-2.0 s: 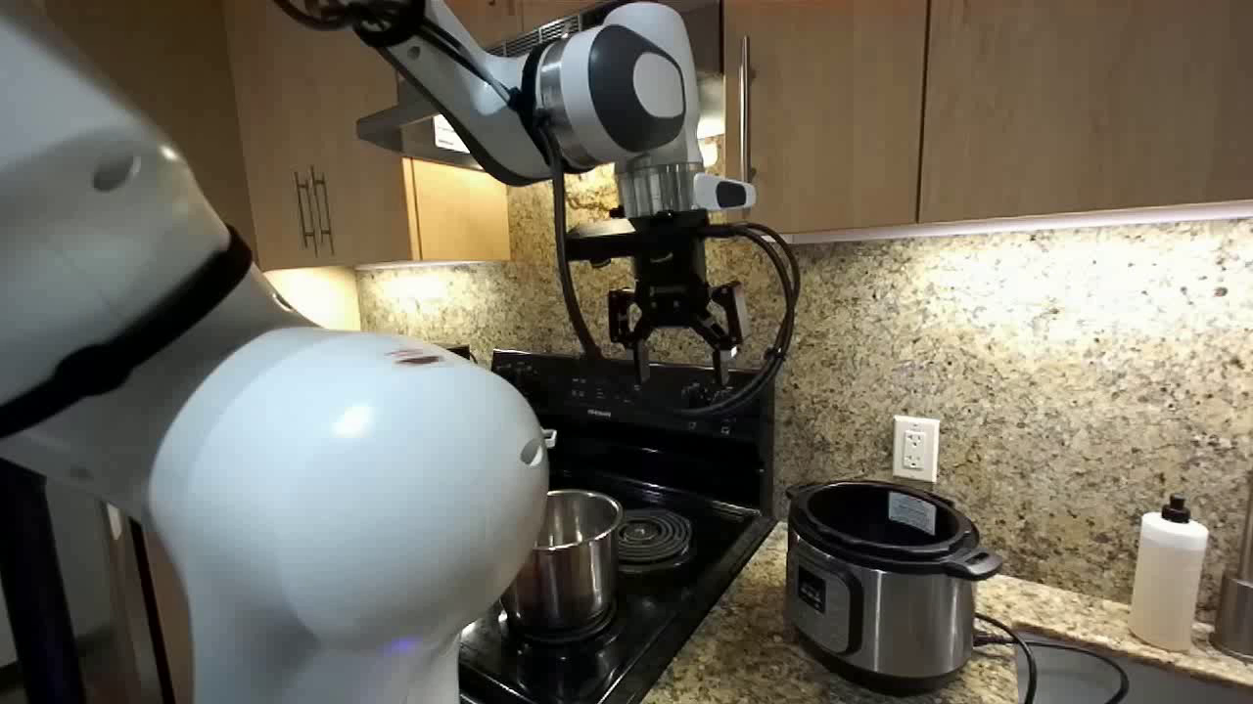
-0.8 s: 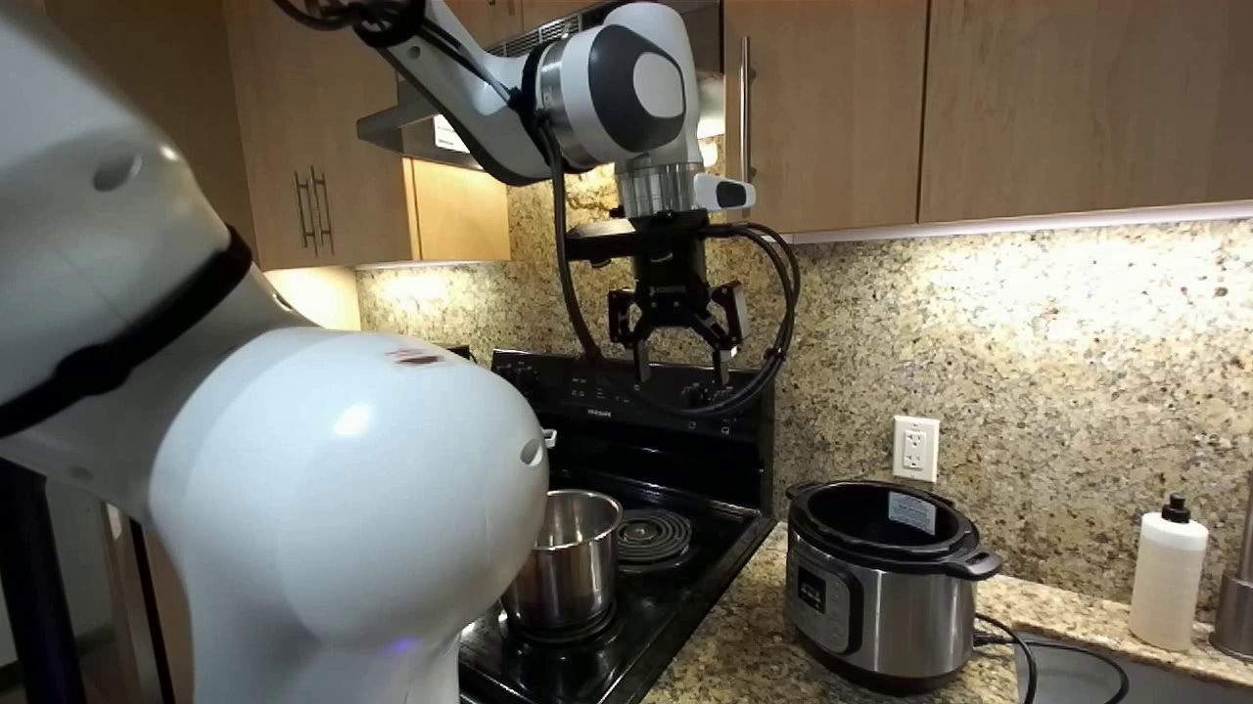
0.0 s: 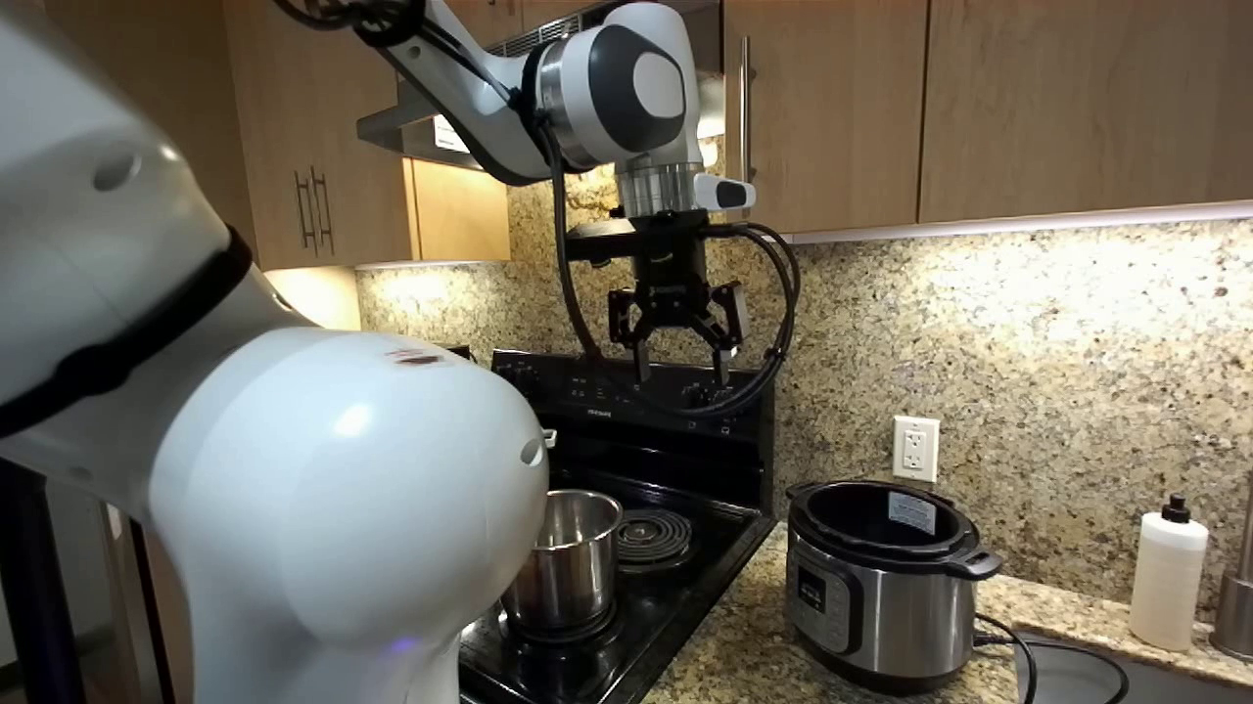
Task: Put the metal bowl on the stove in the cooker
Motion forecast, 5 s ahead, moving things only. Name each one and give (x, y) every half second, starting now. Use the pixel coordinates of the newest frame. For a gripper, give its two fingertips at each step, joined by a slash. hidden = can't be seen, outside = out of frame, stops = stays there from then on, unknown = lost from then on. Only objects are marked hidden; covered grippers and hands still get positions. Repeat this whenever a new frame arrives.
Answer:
gripper: (720, 384)/(649, 381) (703, 397)/(635, 387) (697, 430)/(636, 409) (687, 443)/(632, 421) (672, 493)/(623, 468) (673, 495)/(625, 470) (653, 514)/(605, 489) (644, 529)/(605, 498) (649, 538)/(609, 507) (649, 557)/(603, 529) (636, 563)/(607, 547)

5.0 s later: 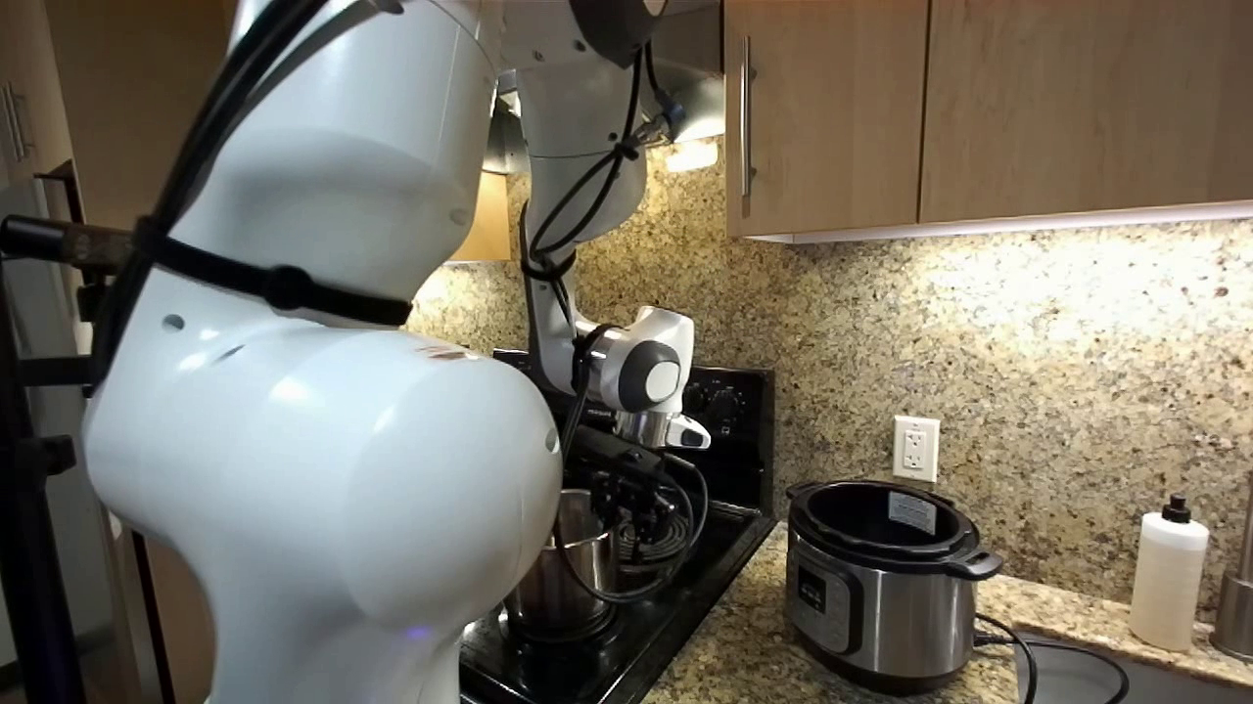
stainless steel bowl: (558, 559) (558, 548) (552, 536) (543, 520) (554, 491) (605, 465) (679, 465) (689, 454) (734, 454) (807, 455) (866, 471)
gripper: (636, 563)/(607, 547) (616, 556)/(610, 553) (604, 549)/(602, 547) (604, 540)/(601, 538) (613, 511)/(611, 509) (650, 485)/(648, 482) (700, 495)/(699, 492) (709, 482)/(708, 479) (735, 486)/(734, 483) (817, 492)/(817, 488) (852, 500)/(853, 497)

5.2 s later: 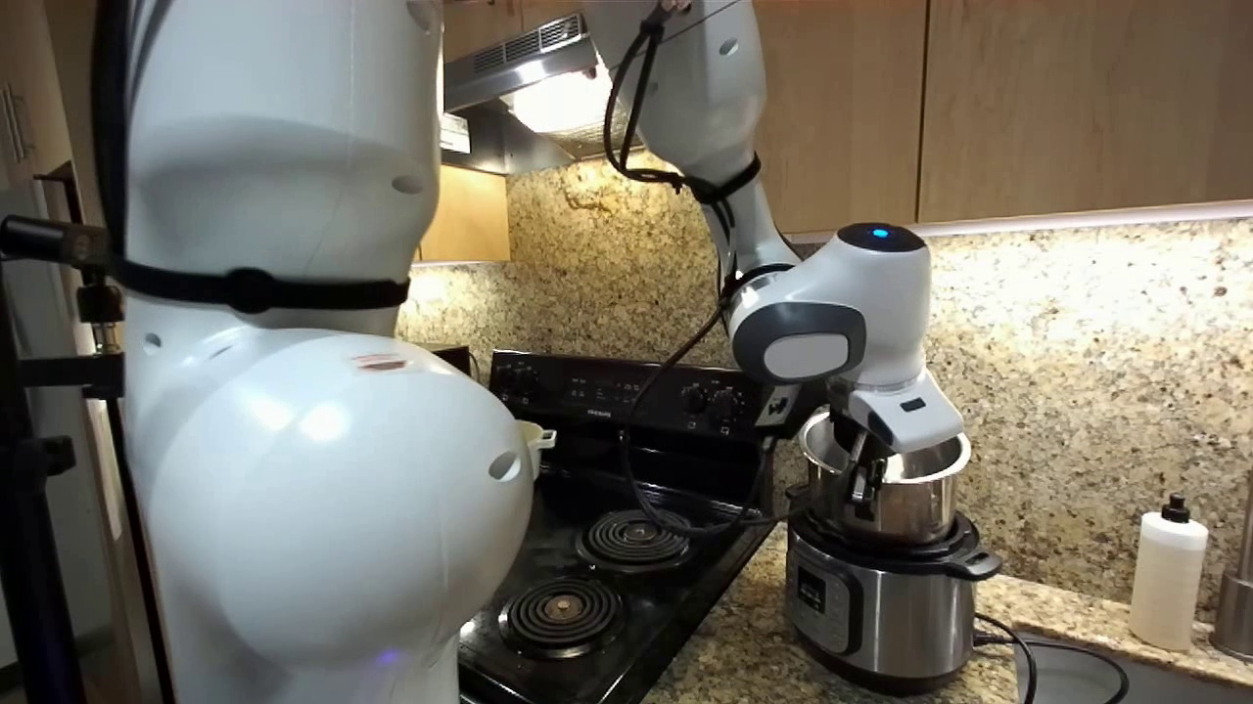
stainless steel bowl: (883, 483) (883, 496) (883, 510) (882, 528) (881, 546) stops
gripper: (864, 516)/(865, 512) (864, 527)/(865, 524) (865, 537)/(866, 534) (864, 535)/(865, 532) (861, 535)/(867, 516) (856, 529)/(866, 490) (850, 541)/(846, 493) (842, 539)/(810, 494) (836, 531)/(780, 502) (834, 523)/(766, 511) (825, 557)/(746, 542)

